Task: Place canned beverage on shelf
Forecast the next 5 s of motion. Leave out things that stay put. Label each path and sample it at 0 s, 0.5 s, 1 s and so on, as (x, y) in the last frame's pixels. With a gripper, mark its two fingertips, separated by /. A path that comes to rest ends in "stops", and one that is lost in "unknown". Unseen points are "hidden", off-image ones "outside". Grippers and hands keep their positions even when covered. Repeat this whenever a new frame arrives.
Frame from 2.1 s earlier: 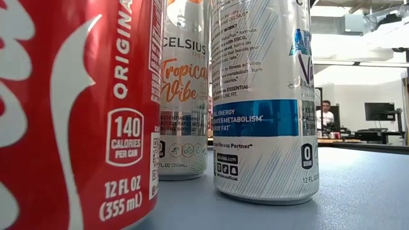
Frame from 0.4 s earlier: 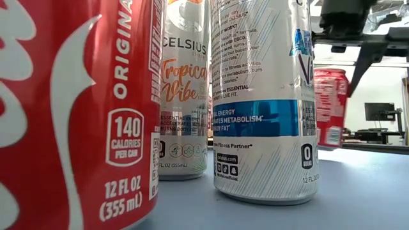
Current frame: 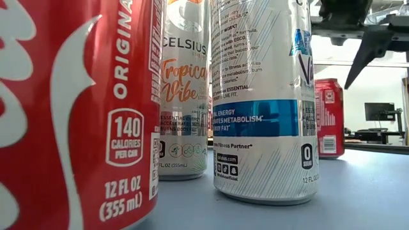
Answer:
red Coca-Cola can: (325, 119) (326, 120) (326, 120) (326, 120) (325, 120) (325, 120) (323, 120) (322, 120) (320, 119) (313, 120) (307, 120)
black robot gripper: (346, 89)/(291, 83) (312, 66)/(281, 57) (334, 66)/(305, 51) (329, 76)/(300, 63) (342, 51)/(312, 42) (333, 75)/(301, 68) (331, 88)/(302, 82) (332, 97)/(305, 93) (332, 107)/(308, 104) (328, 108)/(299, 105) (323, 104)/(290, 99)

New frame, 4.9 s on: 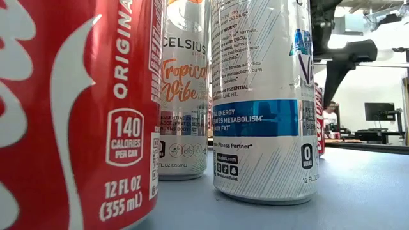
red Coca-Cola can: (307, 120) (307, 120) (307, 120) (307, 120) (307, 120) (307, 120) hidden hidden hidden (218, 103) (215, 105)
black robot gripper: (324, 109)/(291, 105) (320, 84)/(286, 78) (307, 82)/(275, 77) (302, 77)/(270, 73) (306, 91)/(277, 87) (309, 105)/(286, 103) (287, 96)/(263, 93) (264, 86)/(240, 84) (246, 87)/(219, 86) (233, 95)/(203, 94) (231, 97)/(200, 95)

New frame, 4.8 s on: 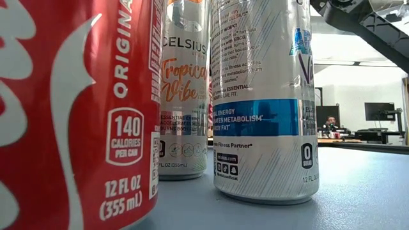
black robot gripper: (231, 96)/(201, 95) (231, 98)/(199, 96) (231, 99)/(198, 98) (233, 93)/(197, 92) (235, 87)/(196, 85) (236, 82)/(195, 80) (236, 81)/(195, 80) (235, 78)/(194, 77) outside outside outside

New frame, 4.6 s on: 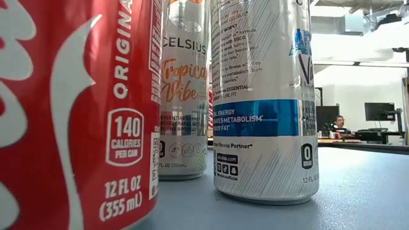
red Coca-Cola can: (77, 112) (77, 112) (77, 112) (77, 112) (77, 112) (76, 112) (78, 110) (100, 37) hidden hidden hidden

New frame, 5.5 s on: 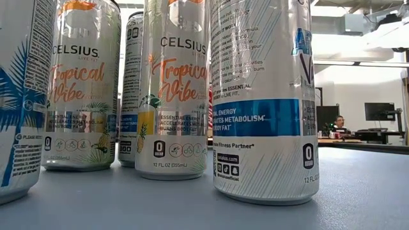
black robot gripper: outside outside outside (233, 78)/(198, 77) (231, 88)/(196, 86) (230, 93)/(196, 92) (232, 94)/(194, 93) (234, 94)/(193, 93) (235, 89)/(192, 88) (235, 64)/(192, 63) outside

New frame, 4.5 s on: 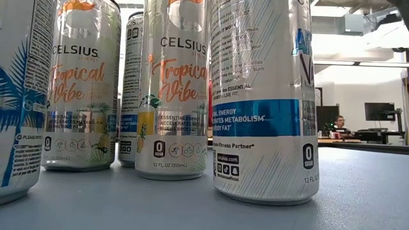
white and blue Celsius can: (264, 97) (264, 97) (264, 97) (264, 97) (264, 97) (264, 97) (264, 97) (260, 96) (247, 94) (253, 96) (265, 97)

